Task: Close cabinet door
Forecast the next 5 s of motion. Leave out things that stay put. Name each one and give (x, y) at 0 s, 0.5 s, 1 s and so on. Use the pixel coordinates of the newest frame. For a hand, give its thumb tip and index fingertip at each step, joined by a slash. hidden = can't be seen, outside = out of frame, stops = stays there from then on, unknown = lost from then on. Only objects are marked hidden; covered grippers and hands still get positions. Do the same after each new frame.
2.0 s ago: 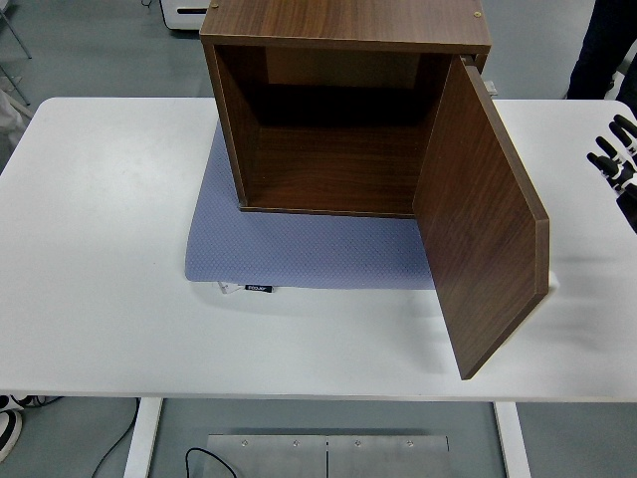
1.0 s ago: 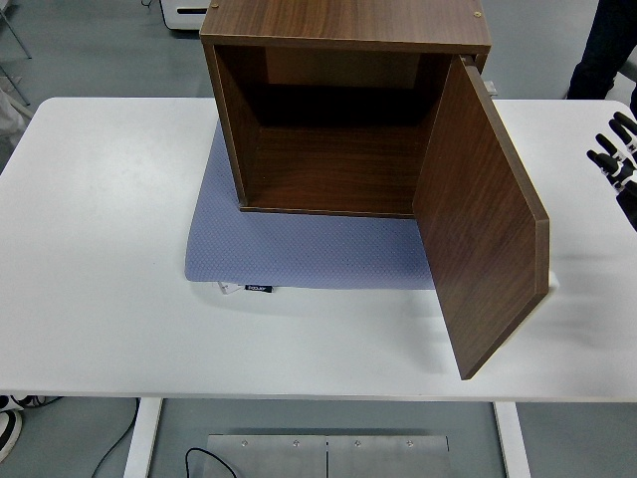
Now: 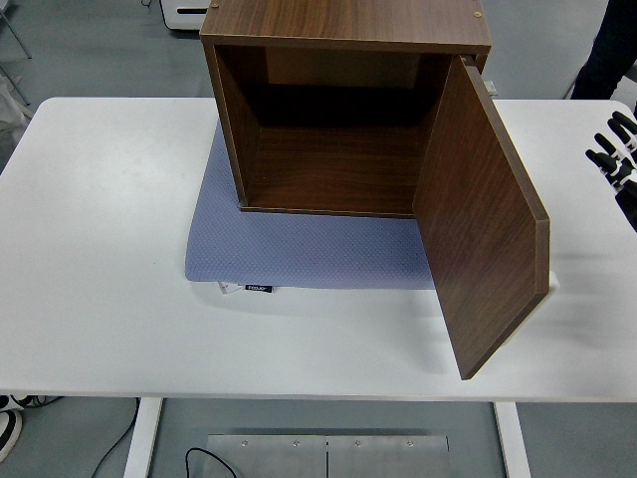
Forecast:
black and white robot hand: (599, 154)/(587, 151) (601, 156)/(590, 154) (602, 163)/(588, 147) (598, 194)/(576, 163) (627, 231)/(610, 197) outside outside (635, 228)/(621, 185) (615, 255)/(591, 211) (582, 285)/(552, 235) (555, 307)/(531, 254)

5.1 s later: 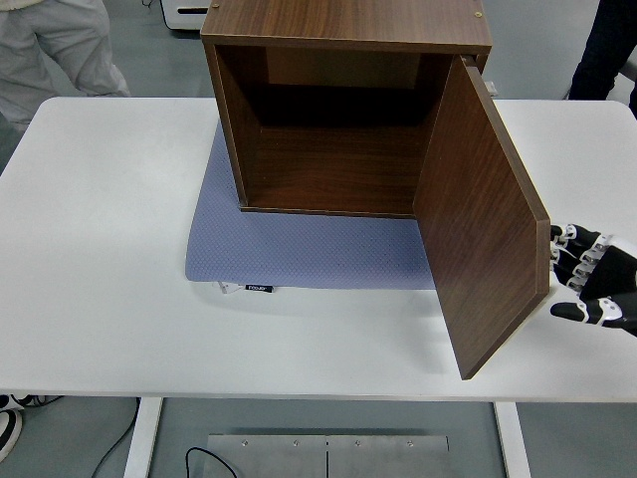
wooden cabinet door with white handle: (478, 215) (471, 217) (438, 216) (408, 209) (387, 199) (364, 184) (350, 165) (343, 141) (344, 134) (345, 130) (345, 129)
black and white robot hand: (551, 310)/(529, 257) (514, 312)/(494, 259) (483, 312)/(441, 258) (461, 291)/(416, 239) (435, 272)/(392, 225) (411, 246)/(373, 207) (392, 226)/(358, 194) (362, 207)/(332, 186) (360, 187)/(334, 171) (363, 170)/(341, 159) (366, 167)/(345, 161)

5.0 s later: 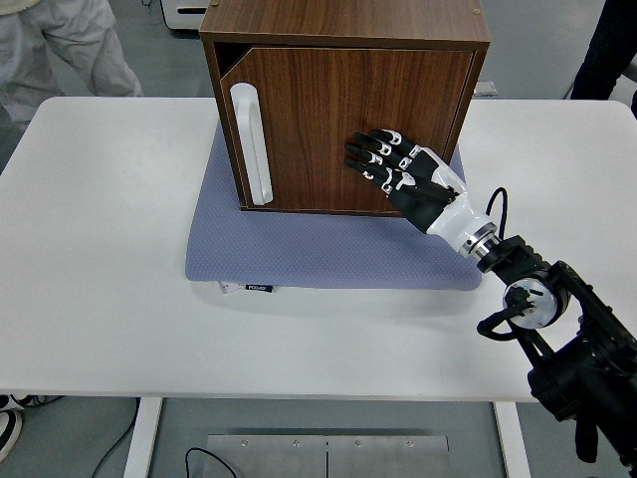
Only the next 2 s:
black and white robot hand: (366, 167)/(345, 161) (369, 166)/(349, 161) (378, 175)/(357, 167) (425, 203)/(402, 182) (496, 223)/(469, 189)

